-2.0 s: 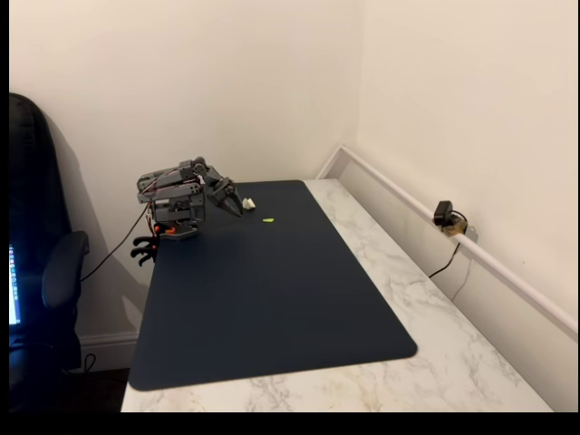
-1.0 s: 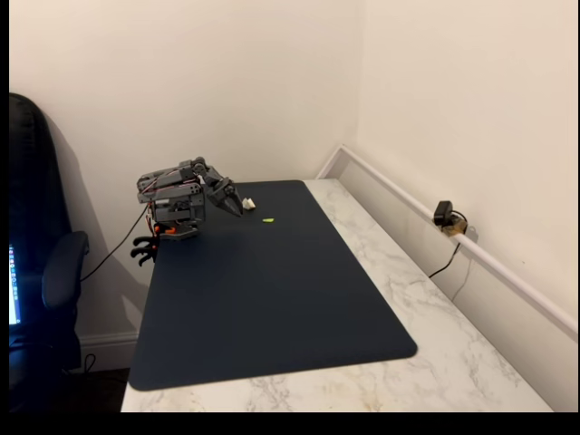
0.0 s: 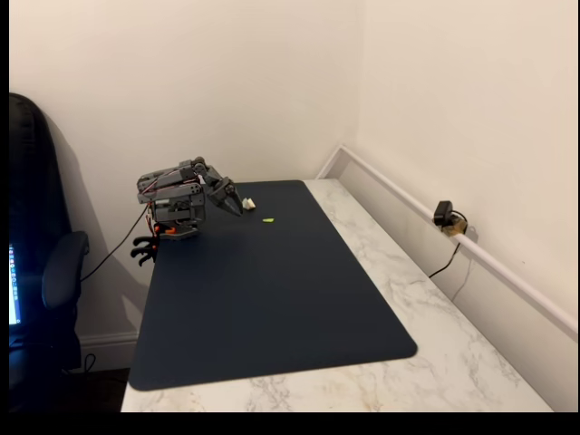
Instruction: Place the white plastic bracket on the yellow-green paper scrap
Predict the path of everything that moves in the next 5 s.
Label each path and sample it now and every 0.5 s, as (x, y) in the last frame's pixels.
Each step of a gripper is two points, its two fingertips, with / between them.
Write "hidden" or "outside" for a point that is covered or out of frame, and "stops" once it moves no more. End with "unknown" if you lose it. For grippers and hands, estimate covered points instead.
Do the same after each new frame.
grey robot gripper: (240, 217)/(243, 214) (245, 198)/(246, 197) (250, 187)/(253, 186) (245, 189)/(246, 188) (245, 190)/(253, 185) (238, 194)/(247, 188) (241, 200)/(249, 193) (246, 204)/(253, 197) (248, 207)/(255, 200) (246, 209)/(253, 202) (244, 208)/(250, 202)

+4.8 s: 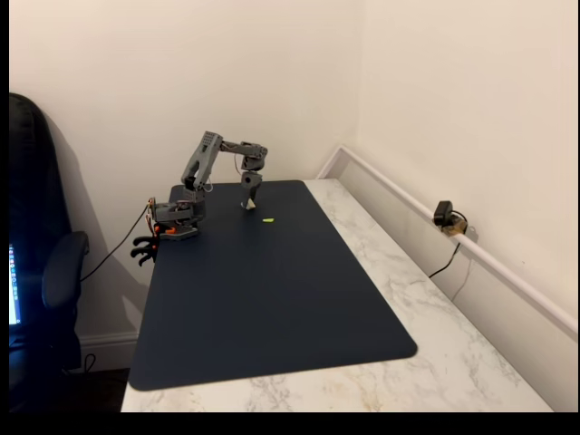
white plastic bracket: (248, 204) (246, 205) (252, 198) (265, 193) (271, 199) (273, 208) (271, 213) stops
grey robot gripper: (245, 208)/(251, 201) (244, 208)/(249, 202) (249, 201)/(254, 197) (260, 197)/(269, 193) (266, 203)/(275, 199) (268, 211)/(277, 207) (266, 217)/(275, 212) (264, 219)/(276, 213) (259, 216)/(273, 209) (253, 211)/(262, 206) (247, 206)/(250, 203)

